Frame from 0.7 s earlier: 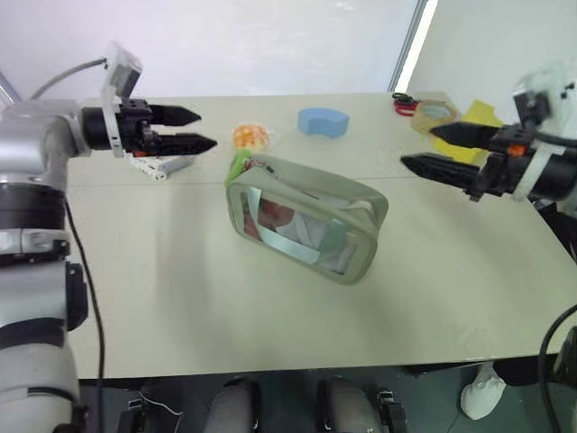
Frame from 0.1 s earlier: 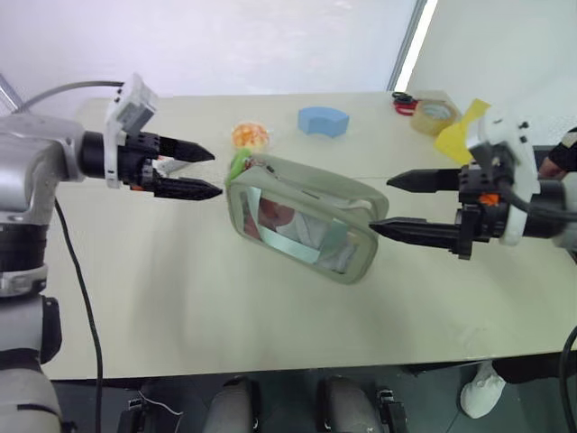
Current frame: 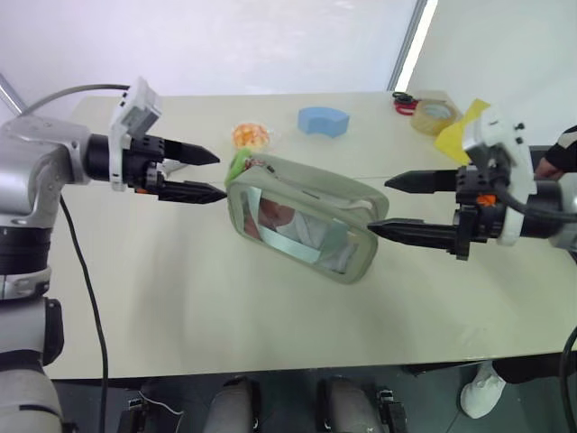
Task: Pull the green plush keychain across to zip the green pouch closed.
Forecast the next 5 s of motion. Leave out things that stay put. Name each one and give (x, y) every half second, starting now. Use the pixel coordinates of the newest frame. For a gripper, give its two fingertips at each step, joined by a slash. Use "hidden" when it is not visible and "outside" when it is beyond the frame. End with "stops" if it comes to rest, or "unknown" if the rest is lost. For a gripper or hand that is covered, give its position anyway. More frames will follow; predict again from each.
green pouch: (306, 218) (306, 218) (306, 218) (288, 194) (279, 193) (276, 199) stops
green plush keychain: (238, 167) (238, 166) (237, 166) (213, 159) (202, 165) (200, 173) stops
left gripper: (220, 161)/(227, 195) (229, 164)/(236, 202) (239, 167)/(244, 208) (222, 158)/(232, 197) (212, 148)/(224, 186) (200, 141)/(213, 176) (172, 139)/(189, 168) (165, 143)/(182, 171) (172, 152)/(188, 180) (179, 161)/(193, 188) (192, 164)/(202, 182)
right gripper: (384, 184)/(366, 226) (343, 189)/(329, 224) (302, 194)/(291, 222) (290, 174)/(285, 185) (297, 164)/(293, 181) (309, 167)/(307, 190) (319, 186)/(317, 205) (334, 159)/(325, 196) (333, 177)/(326, 200) (332, 196)/(326, 205) (328, 193)/(322, 202)

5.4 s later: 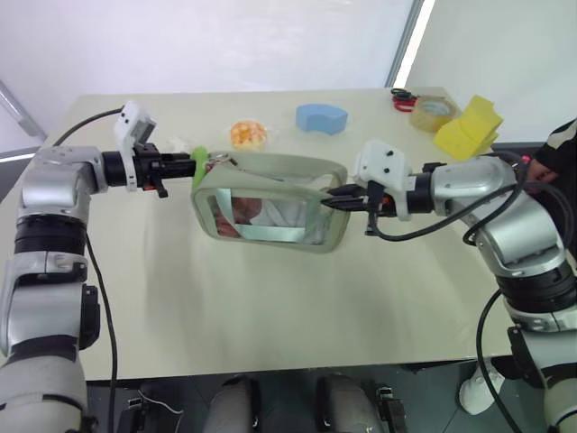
green pouch: (271, 201) (272, 199) (272, 199) (273, 200) (273, 201) (275, 203) (275, 203) stops
green plush keychain: (199, 168) (242, 143) (257, 152) (262, 156) (261, 159) (263, 162) (264, 166) (271, 160) (342, 173) (405, 194) hidden
left gripper: (199, 162)/(201, 170) (240, 130)/(241, 138) (241, 134)/(246, 155) (202, 148)/(209, 176) (215, 183)/(218, 191) (215, 185)/(220, 192) (216, 185)/(220, 193) (217, 185)/(222, 193) (220, 185)/(224, 193) (223, 185)/(226, 193) (215, 174)/(222, 193)
right gripper: (325, 192)/(320, 201) (327, 187)/(322, 196) (327, 184)/(321, 193) (327, 182)/(321, 191) (325, 179)/(319, 191) (294, 154)/(291, 186) (269, 152)/(266, 185) (274, 159)/(270, 177) (345, 175)/(341, 184) (385, 209)/(382, 216) (370, 199)/(360, 221)

